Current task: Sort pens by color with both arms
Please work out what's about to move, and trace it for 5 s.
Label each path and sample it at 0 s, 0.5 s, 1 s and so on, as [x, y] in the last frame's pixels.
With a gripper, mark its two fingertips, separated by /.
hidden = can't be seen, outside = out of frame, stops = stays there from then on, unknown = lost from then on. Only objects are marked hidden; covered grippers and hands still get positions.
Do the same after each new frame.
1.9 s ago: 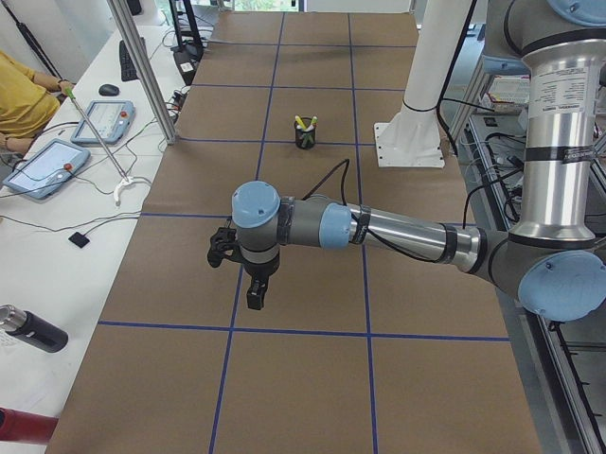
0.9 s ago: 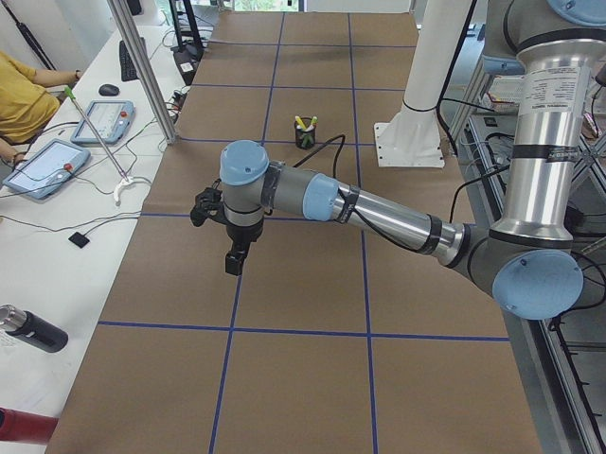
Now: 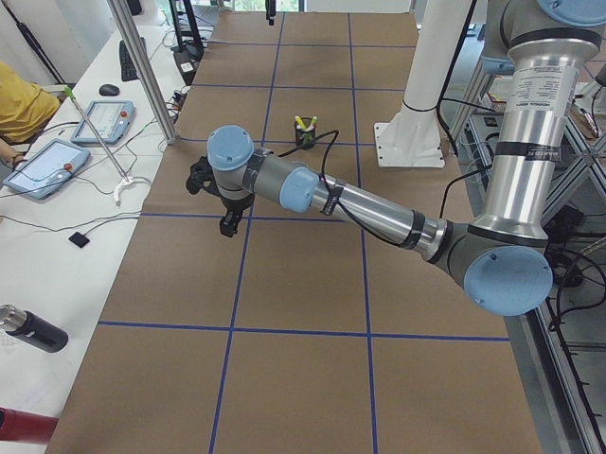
robot's right gripper: [272, 27]/[269, 21] [267, 50]/[269, 44] [272, 72]/[276, 62] [269, 102]/[273, 88] [280, 126]/[283, 109] [289, 131]/[289, 118] [296, 133]/[295, 120] [297, 132]/[296, 123] stops

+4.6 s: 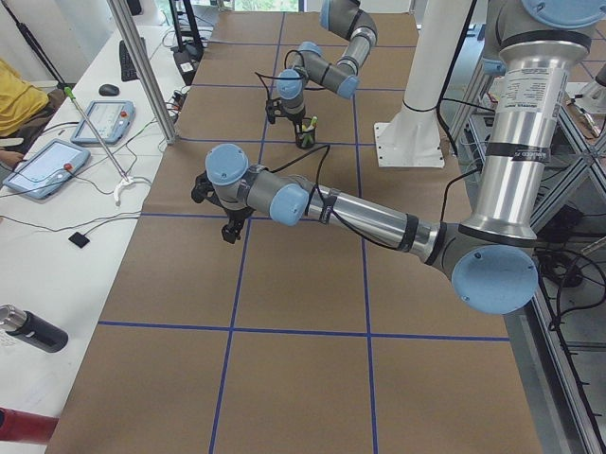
blue marker: [303, 136] [296, 124] [289, 111] [275, 102] [253, 97] [239, 96] [228, 97] [232, 103] [235, 109] [239, 114] [239, 114]
robot's left gripper: [237, 237]/[252, 210] [237, 236]/[252, 210] [237, 236]/[253, 209] [237, 236]/[252, 209] [238, 237]/[253, 210] [238, 237]/[253, 211] [238, 237]/[253, 211] [238, 237]/[253, 210] [238, 237]/[253, 210] [234, 227]/[248, 200] [232, 192]/[242, 166]
robot's right gripper: [300, 131]/[299, 126] [300, 128]/[299, 124] [294, 115]/[294, 111] [276, 88]/[276, 85] [255, 86]/[255, 82] [239, 92]/[239, 88] [233, 95]/[233, 92] [238, 100]/[238, 97] [238, 102]/[239, 96] [238, 103]/[240, 92] [245, 96]/[248, 86]

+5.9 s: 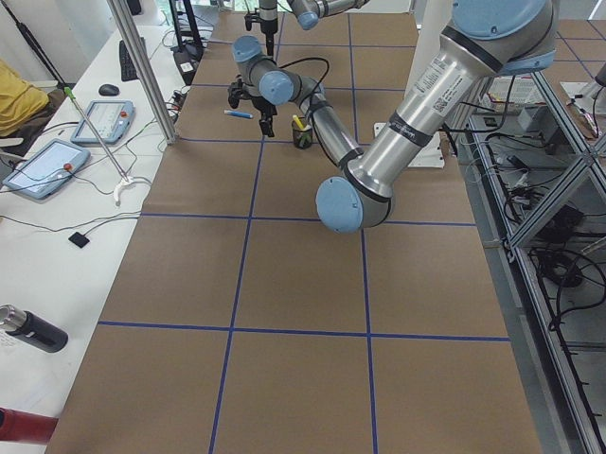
white marker with red cap: hidden hidden hidden hidden hidden hidden hidden hidden [300, 125] [291, 114] [277, 98]
robot's left gripper: [272, 137]/[275, 116] [293, 129]/[296, 113] [308, 130]/[310, 119] [309, 126]/[311, 117] [309, 129]/[311, 121] [310, 130]/[312, 124] [312, 130]/[313, 124] [314, 129]/[314, 125] [315, 122]/[316, 119] [313, 106]/[314, 103] [301, 88]/[302, 85]

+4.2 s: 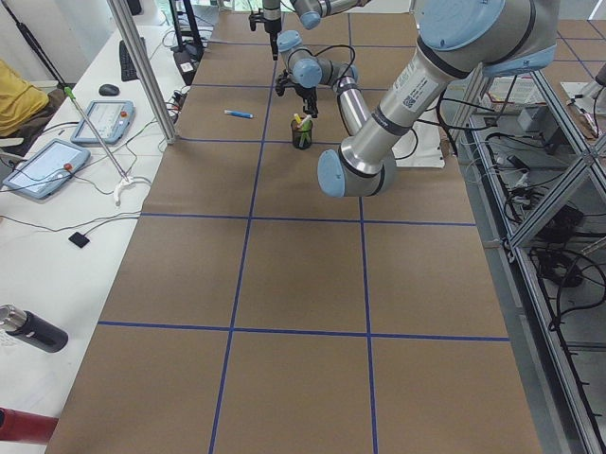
white marker with red cap: [300, 125] [287, 109] [273, 93] [253, 94] [230, 103] [227, 108] [231, 112] [235, 115] [239, 117] stops
robot's left gripper: [315, 118]/[316, 115] [311, 99]/[312, 96] [293, 87]/[293, 83] [264, 98]/[264, 94] [243, 108]/[243, 105] [238, 116]/[238, 113] [244, 119]/[245, 116] [247, 117]/[249, 114] [247, 120]/[250, 108] [247, 112]/[253, 96] [250, 108]/[256, 91]

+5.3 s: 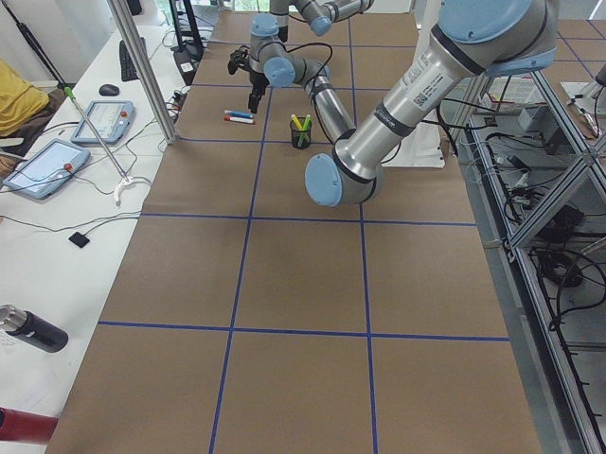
green highlighter: [304, 130] [304, 130] [304, 130] [304, 130] [304, 130] [303, 130] [303, 130] [299, 122] [293, 110] [273, 105] [252, 100]
robot's left gripper: [253, 113]/[261, 96] [256, 132]/[268, 115] [256, 142]/[269, 124] stops
robot's right gripper: [276, 73]/[279, 64] [287, 93]/[292, 85] [303, 112]/[306, 105] [308, 120]/[310, 115] [307, 121]/[308, 117] [306, 121]/[307, 117] [306, 120]/[307, 119] [306, 115]/[307, 114] [299, 96]/[300, 95] [289, 79]/[289, 78] [263, 85]/[264, 84]

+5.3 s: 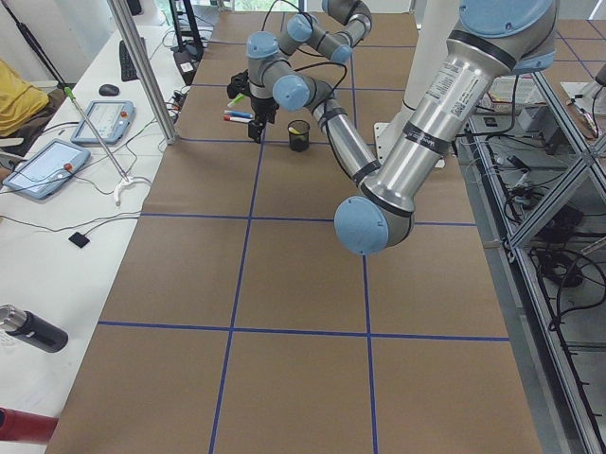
green highlighter: [240, 97] [232, 106] [227, 114] [231, 122] [234, 130] stops
robot's left gripper: [258, 142]/[271, 124] [258, 143]/[271, 125] [261, 142]/[274, 123] [261, 142]/[274, 123] [261, 142]/[274, 123] [262, 138]/[273, 119] [270, 129]/[276, 109] [273, 133]/[274, 113] [281, 137]/[281, 119] [287, 134]/[287, 123] [290, 133]/[290, 126]
robot's right gripper: [248, 91]/[249, 89] [235, 103]/[236, 101] [234, 110]/[236, 108] [233, 115]/[235, 112] [230, 117]/[237, 108] [231, 114]/[239, 103] [244, 98]/[250, 87] [262, 83]/[265, 71] [272, 75]/[273, 62] stops

